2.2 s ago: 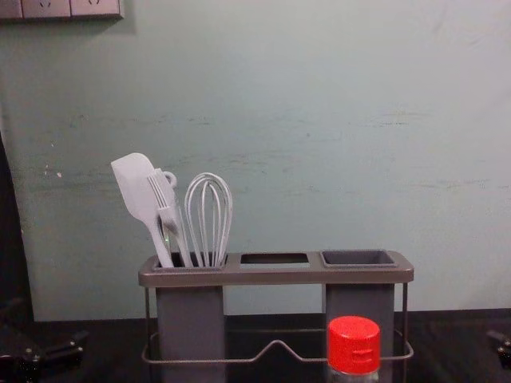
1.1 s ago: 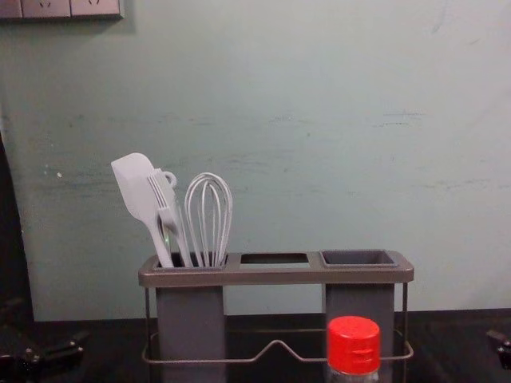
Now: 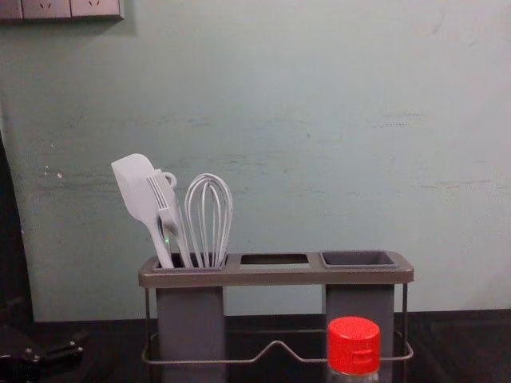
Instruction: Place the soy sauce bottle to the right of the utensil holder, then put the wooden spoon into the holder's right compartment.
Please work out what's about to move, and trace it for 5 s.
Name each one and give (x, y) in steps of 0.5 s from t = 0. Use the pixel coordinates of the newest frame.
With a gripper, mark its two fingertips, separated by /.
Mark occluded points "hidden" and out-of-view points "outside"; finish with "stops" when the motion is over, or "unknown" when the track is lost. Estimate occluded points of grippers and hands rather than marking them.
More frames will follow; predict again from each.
soy sauce bottle with red cap: (353, 359) (353, 359) (353, 359) (353, 359) (353, 359) (353, 359) (358, 354) (370, 344) (439, 340) (501, 338) (484, 330)
right gripper: outside (467, 319)/(509, 291) (411, 353)/(490, 317) (362, 367)/(452, 329) (323, 360)/(411, 323) (292, 351)/(375, 319) (304, 332)/(372, 309) (326, 309)/(388, 292) (408, 293)/(451, 280) (482, 279)/(509, 269) (464, 267)/(498, 260)

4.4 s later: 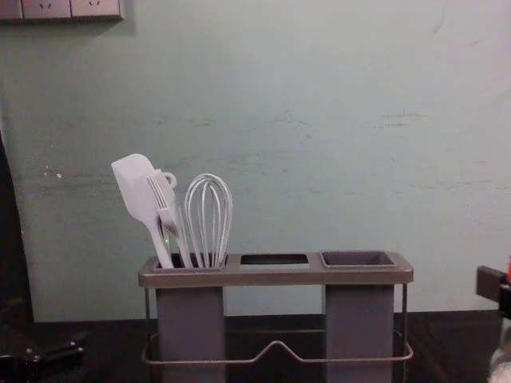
soy sauce bottle with red cap: (505, 339) (488, 331) (471, 324) (456, 317) (447, 318) (438, 321) stops
right gripper: (485, 282)/(509, 271) (468, 270)/(500, 262) (450, 258)/(489, 252) (435, 248)/(480, 244) (430, 250)/(473, 246) (427, 250)/(473, 243) (439, 209)/(501, 197) (440, 260)/(509, 236) (416, 320)/(492, 290) (401, 342)/(477, 311) (395, 360)/(473, 327)

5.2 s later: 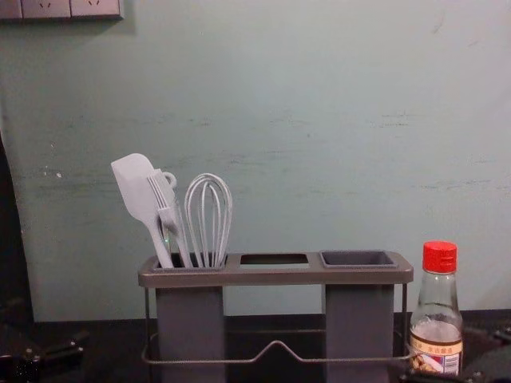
right gripper: (391, 372)/(469, 337) (403, 381)/(475, 381) outside outside outside outside outside outside outside outside outside

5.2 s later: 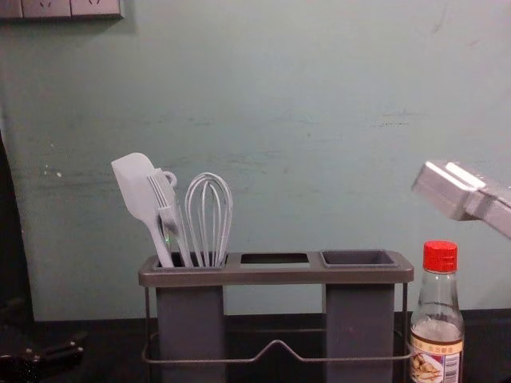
wooden spoon: hidden hidden (498, 275) (496, 265) (493, 249) (484, 229) (450, 194) (415, 160) (397, 141) (378, 123) (363, 115)
right gripper: outside outside (471, 298)/(509, 275) (465, 284)/(509, 262) (455, 262)/(509, 241) (438, 232)/(502, 210) (397, 170)/(459, 144) (356, 108)/(415, 78) (347, 88)/(407, 65) (337, 68)/(399, 51) (329, 60)/(392, 48)

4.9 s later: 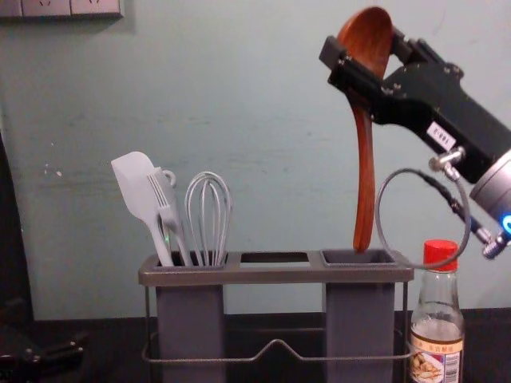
wooden spoon: (363, 108) (362, 145) (360, 181) (359, 207) (358, 215) (354, 223) (342, 232) (331, 239) stops
right gripper: (330, 52)/(393, 40) (328, 94)/(389, 81) (325, 137)/(385, 123) (324, 166)/(383, 151) (323, 175)/(382, 159) (331, 170)/(391, 153) (377, 107)/(443, 90) (438, 57)/(506, 40) (507, 141)/(509, 124) outside outside

